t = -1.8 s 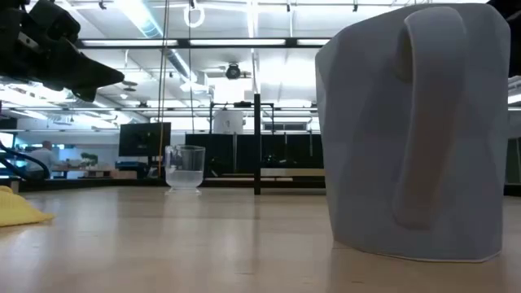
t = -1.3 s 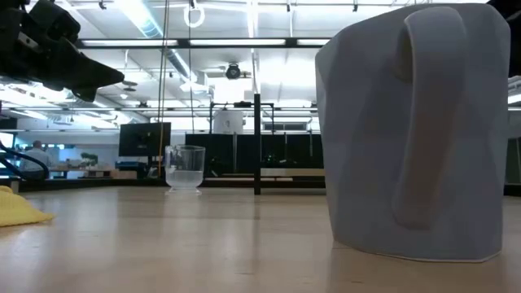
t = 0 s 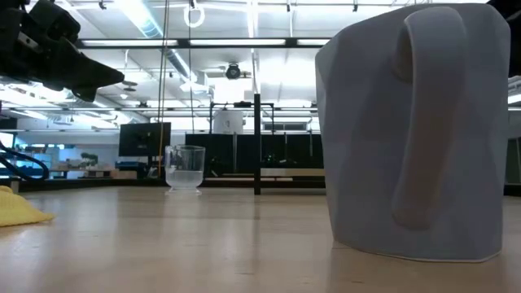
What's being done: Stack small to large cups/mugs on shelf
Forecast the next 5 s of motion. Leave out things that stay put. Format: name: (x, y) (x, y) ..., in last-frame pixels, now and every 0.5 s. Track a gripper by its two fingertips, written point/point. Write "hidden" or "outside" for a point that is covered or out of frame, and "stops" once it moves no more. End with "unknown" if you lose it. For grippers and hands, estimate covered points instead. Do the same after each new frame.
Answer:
robot's left gripper: (123, 81)/(122, 80) (123, 81)/(122, 80) (123, 81)/(122, 80) (123, 81)/(122, 80) (123, 81)/(122, 80) (123, 81)/(122, 80) (123, 81)/(122, 80) (124, 79)/(122, 78) (127, 56)/(126, 55) (127, 33)/(126, 30) (127, 29)/(126, 27)
robot's right gripper: (471, 29)/(468, 30) (471, 29)/(468, 30) (471, 29)/(468, 30) (471, 28)/(468, 30) (471, 29)/(468, 30) (471, 28)/(468, 30) (471, 29)/(468, 30) (471, 29)/(468, 30) outside outside outside

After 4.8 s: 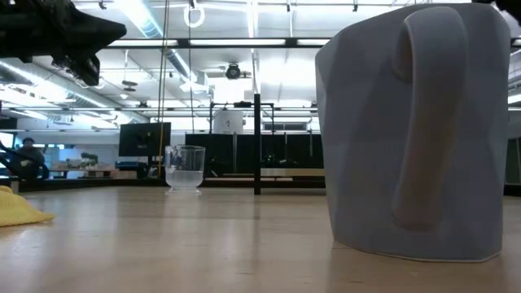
robot's left gripper: (127, 31)/(126, 30) (127, 29)/(126, 28) (127, 33)/(126, 31) (128, 35)/(126, 32) (128, 37)/(126, 34) (128, 37)/(126, 34) (128, 39)/(126, 36) (128, 40)/(126, 36) (128, 42)/(126, 39) stops
robot's right gripper: outside outside (459, 15)/(458, 26) outside outside outside outside outside outside outside outside

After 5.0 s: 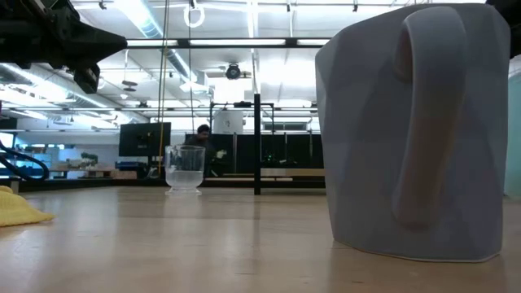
teal mug: (497, 137) (494, 101) hidden hidden hidden hidden hidden hidden hidden hidden hidden
robot's left gripper: (127, 45)/(127, 43) (127, 44)/(127, 43) (127, 45)/(127, 44) (127, 46)/(126, 44) (127, 46)/(126, 45) (127, 50)/(126, 49) (127, 55)/(126, 54) (127, 59)/(125, 56) (128, 48)/(126, 45) (144, 70)/(145, 67) (159, 105)/(160, 104)
robot's right gripper: outside outside outside (439, 80)/(439, 80) (433, 114)/(434, 114) (441, 139)/(442, 139) (432, 136)/(439, 137) (430, 113)/(442, 116) (424, 52)/(430, 59) (402, 37)/(407, 43) (403, 37)/(408, 43)

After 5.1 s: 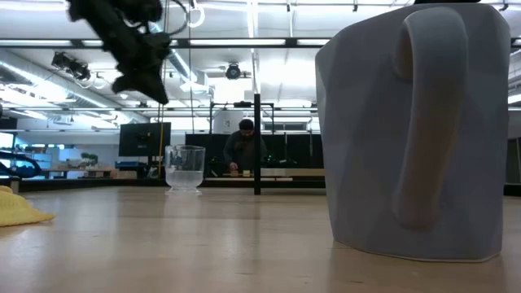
clear footed glass mug: (185, 169) (185, 169) (185, 169) (188, 169) (190, 167) (204, 136) (238, 68) (291, 17) (305, 87) (303, 119) (297, 134)
robot's left gripper: (167, 104)/(167, 103) (170, 145)/(173, 143) (176, 153)/(181, 150) (183, 161)/(186, 159) (184, 159)/(186, 159) (188, 154)/(188, 154) (234, 50)/(234, 50) (277, 15)/(278, 15) (289, 88)/(289, 88) (292, 117)/(292, 117) (280, 128)/(280, 128)
robot's right gripper: (403, 37)/(408, 43) (416, 27)/(419, 34) (415, 27)/(418, 34) (415, 27)/(418, 34) (415, 27)/(418, 34) (415, 27)/(418, 34) (415, 27)/(418, 34) (416, 28)/(420, 35) (422, 34)/(427, 40) stops

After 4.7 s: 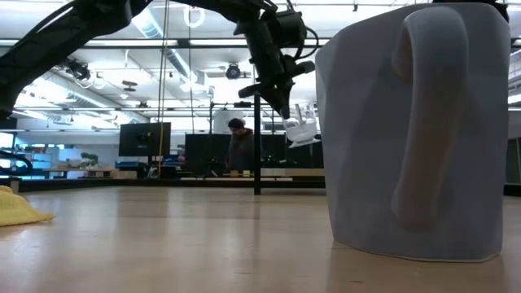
clear footed glass mug: (300, 125) (294, 139) (294, 139) (294, 139) (297, 138) (300, 142) (309, 136) (306, 136) (298, 142) (297, 145) (297, 146)
robot's left gripper: (287, 119)/(287, 118) (280, 132)/(280, 132) (279, 136)/(279, 136) (279, 137)/(279, 137) (282, 140)/(282, 140) (287, 141)/(287, 141) (296, 132)/(296, 132) (292, 125)/(292, 125) (284, 133)/(284, 133) stops

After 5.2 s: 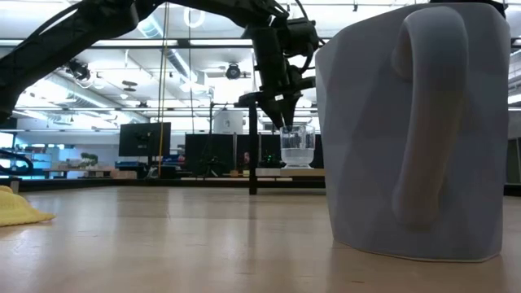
robot's left gripper: (283, 132)/(289, 131) (285, 93)/(292, 90) (234, 59)/(238, 61) (165, 87)/(168, 90) (157, 120)/(158, 121) (184, 141)/(185, 142) (195, 138)/(195, 138) stops
robot's right gripper: (420, 34)/(424, 40) (420, 35)/(424, 40) (426, 37)/(430, 42) (415, 47)/(419, 51) (352, 47)/(356, 52) (324, 88)/(329, 93) (313, 121)/(320, 126) (308, 121)/(314, 126) (306, 130)/(313, 135) (303, 130)/(306, 132) (299, 127)/(299, 128)

